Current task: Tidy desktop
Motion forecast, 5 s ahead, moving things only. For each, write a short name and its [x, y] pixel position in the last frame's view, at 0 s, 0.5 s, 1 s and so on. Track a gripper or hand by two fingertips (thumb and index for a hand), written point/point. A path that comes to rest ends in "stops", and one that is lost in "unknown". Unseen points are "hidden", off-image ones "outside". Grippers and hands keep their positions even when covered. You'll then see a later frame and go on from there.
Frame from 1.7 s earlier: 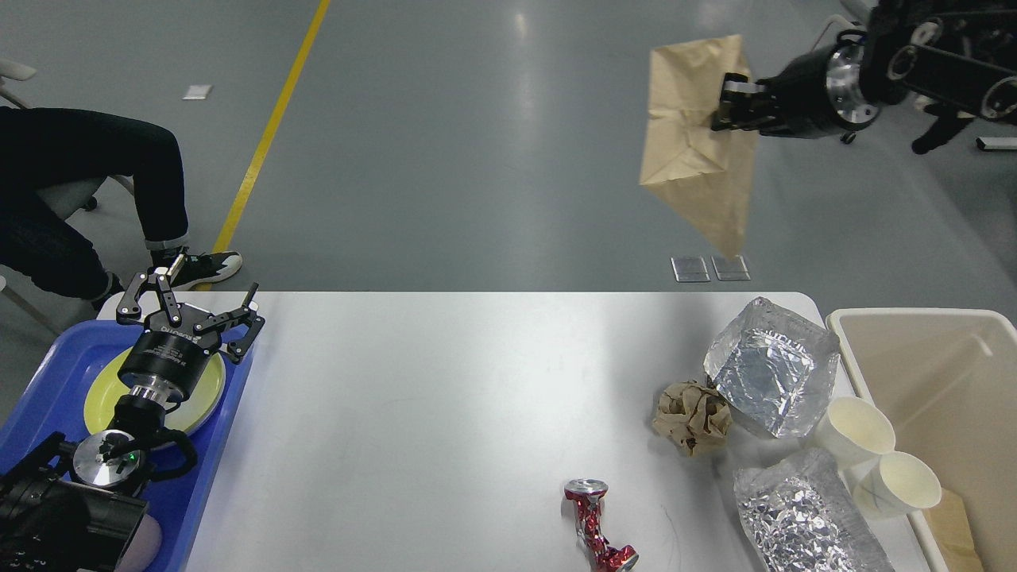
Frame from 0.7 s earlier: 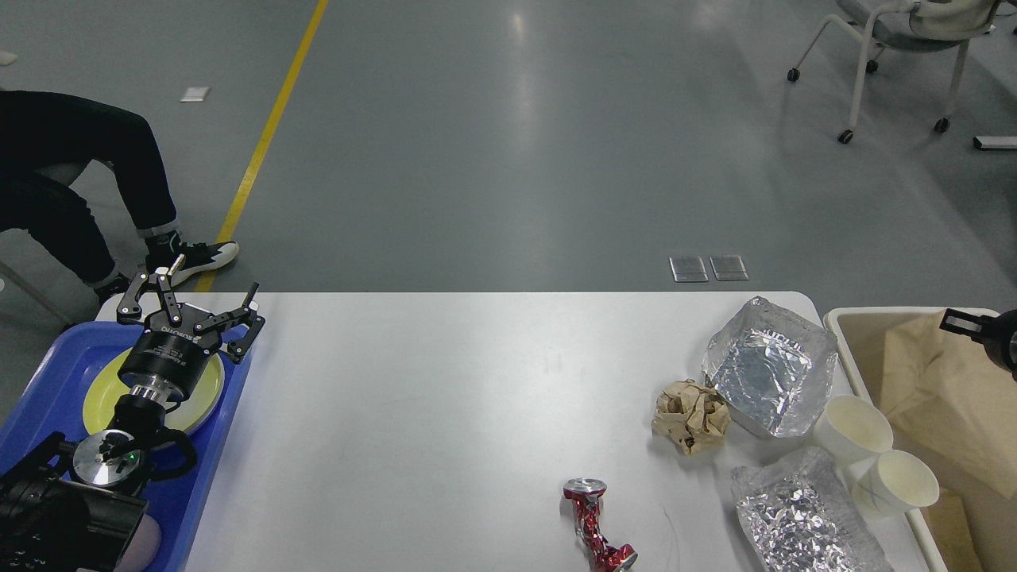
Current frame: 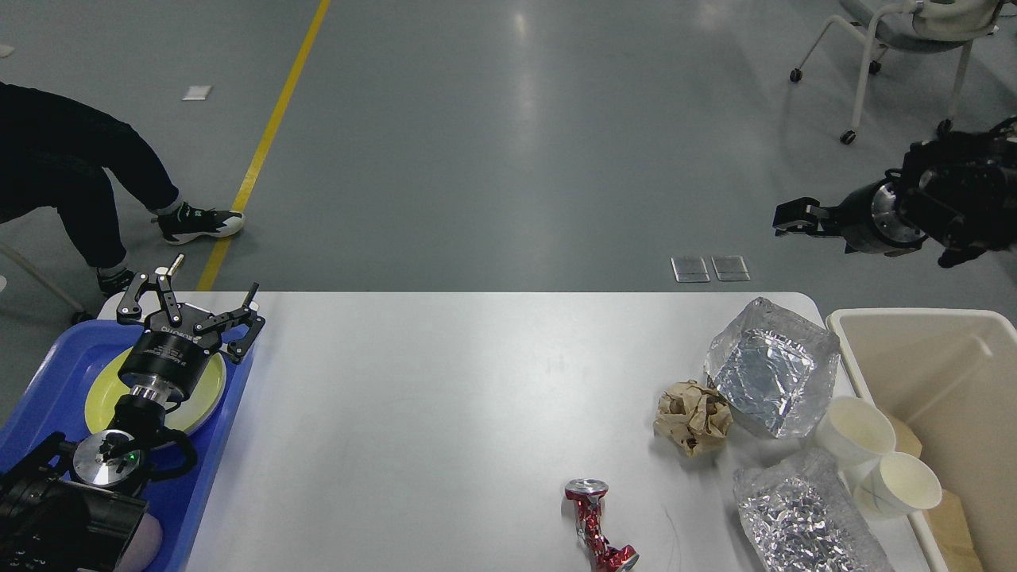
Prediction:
silver foil bag: [772, 367] [772, 367] [772, 367] [772, 367] [772, 367] [771, 366] [763, 360] [765, 334] [818, 270] [871, 206] [931, 317]
robot's right gripper: [778, 232]/[843, 246] [742, 248]/[815, 260] [714, 324]/[773, 342] [689, 342]/[745, 352] [684, 352]/[731, 359] [693, 350]/[717, 353] [704, 348]/[704, 348] [691, 320]/[691, 320] [726, 211]/[726, 211] [808, 142]/[808, 142] [944, 281]/[944, 281]

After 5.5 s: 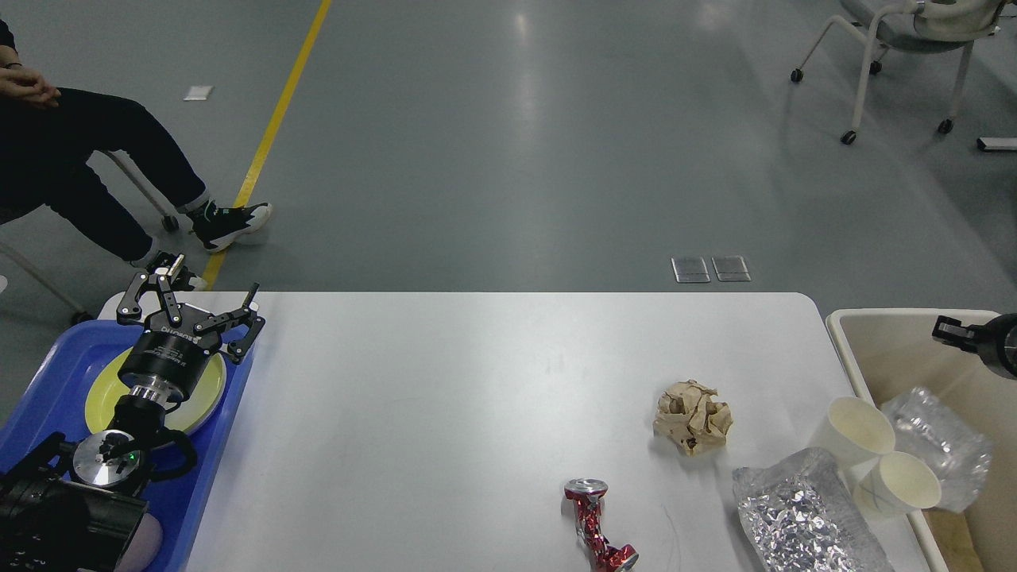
silver foil bag: [933, 448] [922, 489] [922, 489] [922, 489] [922, 489] [922, 489] [922, 489] [922, 489] [922, 489] [925, 499] [931, 514]
crumpled brown paper ball: [693, 418] [693, 418] [693, 418] [694, 418] [697, 421] [701, 416] [702, 361] [713, 265] [850, 304] [948, 409] [937, 485]
human hand (person's right) on the left: [37, 73]/[57, 91] [60, 64]/[79, 83] [54, 74]/[73, 91] [57, 86]/[76, 103] [72, 92]/[91, 109] [83, 96]/[102, 113] stops
human hand (person's left) on the right: [46, 83]/[57, 102] [68, 75]/[76, 92] [64, 85]/[70, 102] [67, 97]/[75, 115] [81, 104]/[91, 122] [92, 106]/[104, 124] stops
robot's right gripper: [936, 330]/[1009, 353] [809, 203]/[875, 222] [705, 238]/[779, 252] [671, 363]/[729, 383] [672, 397]/[728, 416] [695, 419]/[695, 419] [711, 312]/[711, 312] [738, 198]/[738, 198] [913, 236]/[913, 236] [977, 328]/outside [942, 299]/[1004, 339]

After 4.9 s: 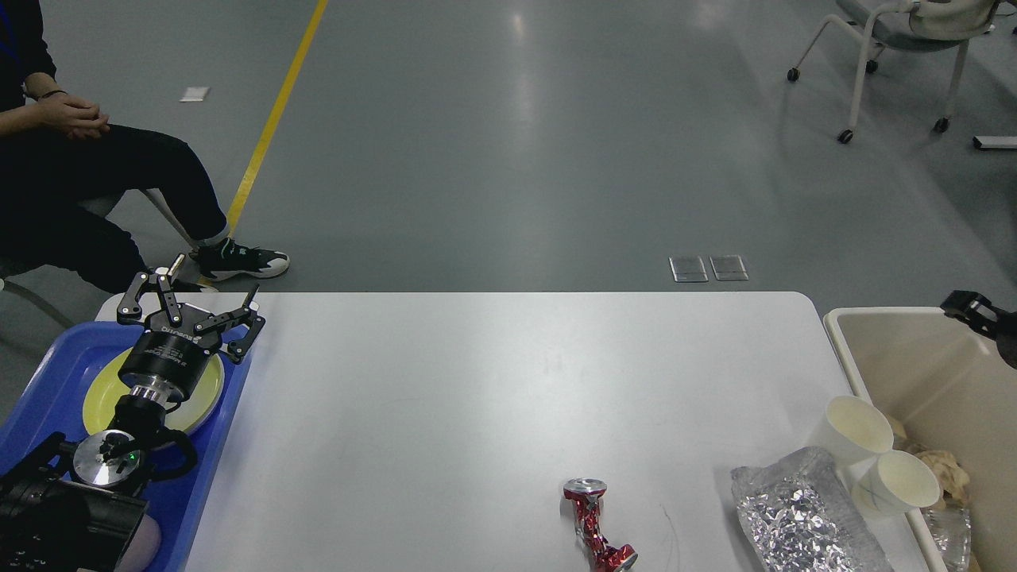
crumpled brown paper ball: [936, 477] [944, 518] [947, 537] stops
white paper cup: [852, 432] [852, 432] [852, 432] [852, 432] [853, 432] [857, 432] [854, 429] [825, 393] [836, 247] [889, 234] [969, 383]
robot's right gripper: [961, 317]/outside [814, 222]/[881, 243] [737, 220]/[815, 240] [811, 337]/[878, 360] [817, 370]/[884, 393] [815, 392]/[864, 410] [827, 405]/[831, 407] [813, 373]/[813, 373] [829, 194]/[829, 194] [940, 220]/[940, 220] [954, 362]/outside

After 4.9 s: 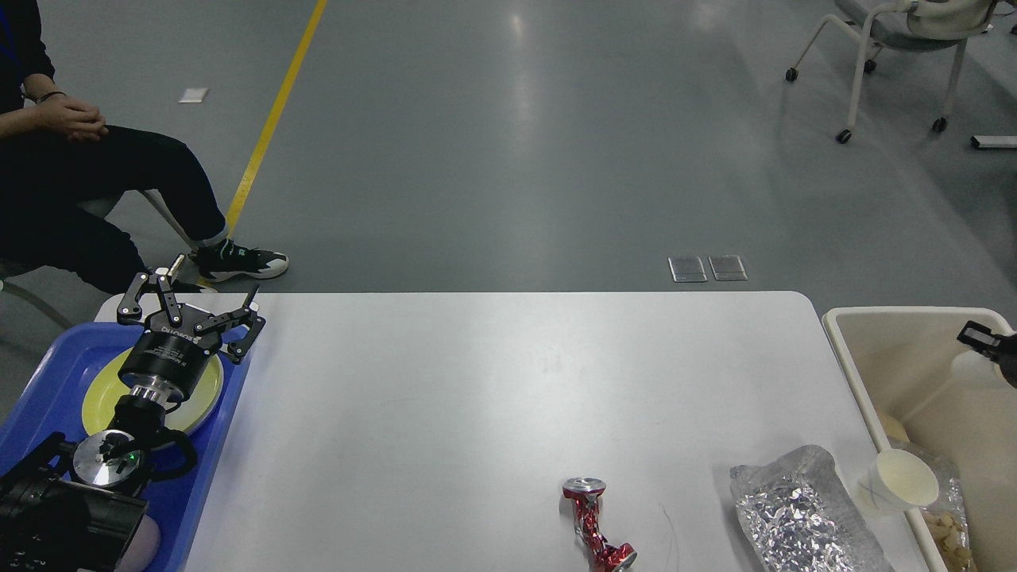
white paper cup: [992, 365] [892, 444] stops
white paper cup: [896, 486] [896, 486] [896, 486] [896, 486] [896, 486] [896, 486] [899, 485] [904, 490] [940, 429] hidden hidden
robot's right gripper: [955, 346]/outside [949, 385]/outside [862, 274]/[939, 296] [862, 296]/[948, 319] [847, 404]/[925, 428] [837, 441]/[911, 466] [853, 451]/[904, 468] [885, 477]/[885, 477] [916, 426]/[916, 426] [954, 218]/[954, 218] outside

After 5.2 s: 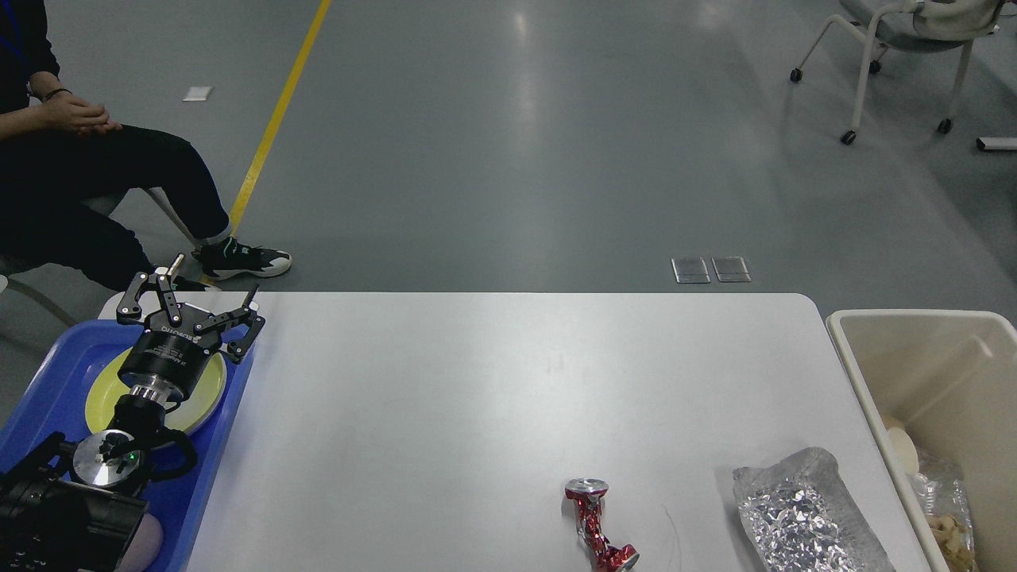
crinkled aluminium foil sheet: [809, 520] [809, 520] [809, 520] [809, 520] [809, 520] [809, 520] [816, 522] [826, 525] [840, 520] [848, 509] [843, 458]
robot's right gripper: outside [989, 347]/outside [841, 270]/[911, 294] [743, 266]/[825, 292] [679, 403]/[747, 418] [695, 473]/[761, 467] [735, 561]/[800, 551] [766, 552]/[815, 544] [785, 493]/[785, 493] [785, 479]/[785, 479] [797, 428]/[797, 428]

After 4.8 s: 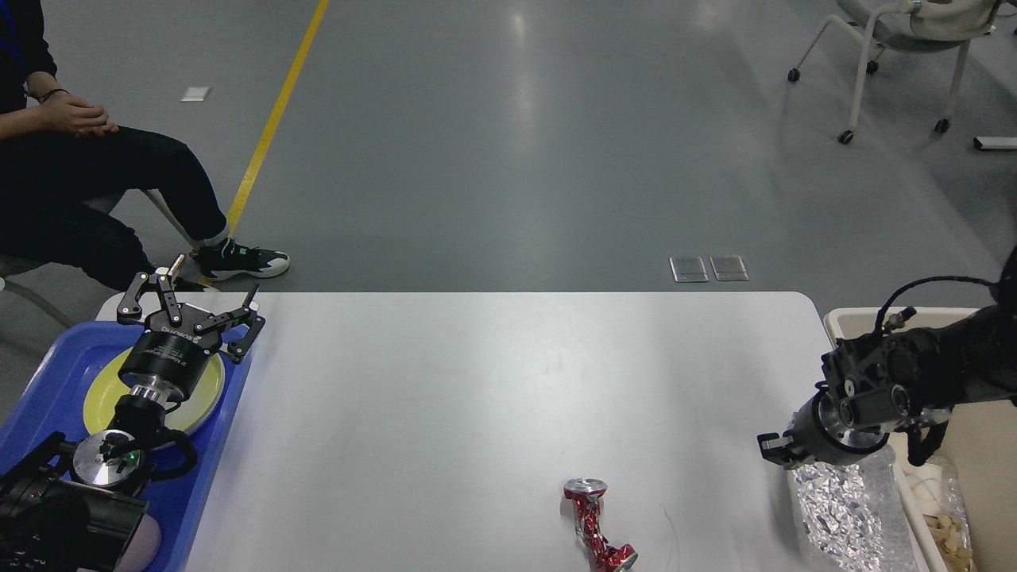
crinkled aluminium foil sheet: [850, 504] [828, 364] [875, 240] [976, 342] [959, 497] [957, 521] stops
human hand (person's right) on the left: [86, 100]/[108, 119] [86, 100]/[108, 118] [85, 98]/[107, 118] [85, 96]/[107, 115] [79, 86]/[104, 101] outside outside [141, 84]/[153, 97] [195, 95]/[204, 106] [242, 100]/[251, 110] [289, 105]/[297, 114]
human hand (person's left) on the right: [100, 113]/[116, 129] [100, 113]/[116, 129] [99, 113]/[115, 130] [99, 113]/[115, 130] [94, 114]/[110, 129] [95, 120]/[79, 127] [93, 107]/[81, 115] [134, 79]/[140, 93] [187, 90]/[190, 103] [231, 95]/[235, 108] [275, 100]/[278, 113]
robot's right gripper: [790, 469]/[790, 469] [810, 312]/[810, 312] [883, 147]/[883, 147] [1005, 295]/[1005, 295] [956, 353]/outside [826, 247]/[895, 263] [676, 255]/[755, 249] [625, 425]/[691, 417] [605, 496]/[668, 485] [594, 532]/[654, 515] [591, 531]/[631, 520]

